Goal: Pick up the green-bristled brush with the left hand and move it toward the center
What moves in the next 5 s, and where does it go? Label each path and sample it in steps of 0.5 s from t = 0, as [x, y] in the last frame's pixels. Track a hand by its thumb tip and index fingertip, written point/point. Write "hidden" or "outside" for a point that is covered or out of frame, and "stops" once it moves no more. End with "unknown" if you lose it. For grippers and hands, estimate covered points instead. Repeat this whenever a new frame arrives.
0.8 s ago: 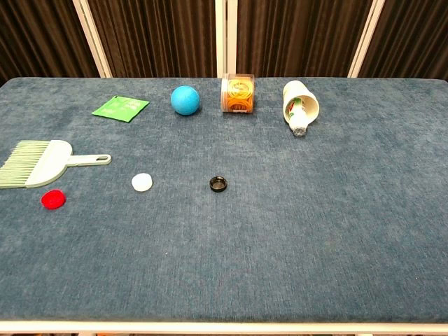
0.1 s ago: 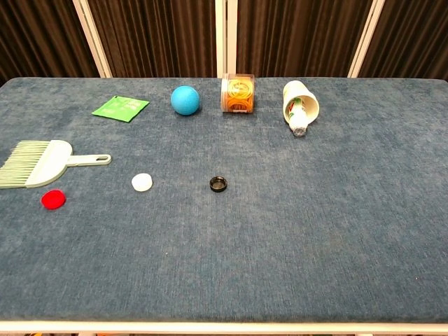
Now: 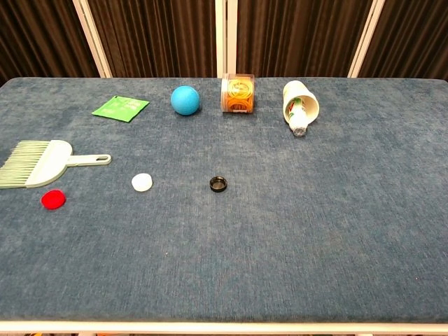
green-bristled brush: [46, 164] [46, 164] [46, 164] [46, 164] [47, 165] [48, 167] [27, 152] [8, 160] [55, 179] [123, 167] [156, 153]
red bottle cap: [53, 200] [53, 200] [53, 200] [53, 200] [53, 200] [53, 200] [53, 200] [53, 200] [55, 200] hidden [160, 184]
white bottle cap: [142, 182] [142, 182] [142, 182] [142, 182] [142, 182] [142, 182] [142, 182] [142, 182] [142, 182] [156, 180] [171, 178]
left robot hand: outside [59, 135]/[66, 112] [79, 154]/[87, 131] [88, 170]/[97, 149] [87, 170]/[95, 153] [85, 169]/[92, 155] [65, 140]/[68, 125] [32, 138]/[27, 127] [79, 151]/[74, 142] [149, 141]/[143, 131] [183, 127]/[177, 117]

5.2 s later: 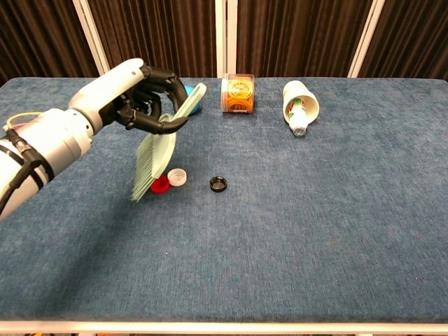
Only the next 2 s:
green-bristled brush: [160, 146] [171, 163] [218, 161] [149, 141] [108, 159]
red bottle cap: [160, 184] hidden [211, 191] stops
white bottle cap: [177, 177] [179, 177] hidden [214, 174] [214, 174]
left robot hand: [187, 120]/[181, 111] [201, 144]/[198, 132] [253, 141]/[250, 127] [185, 130]/[183, 116] [126, 147]/[141, 111]

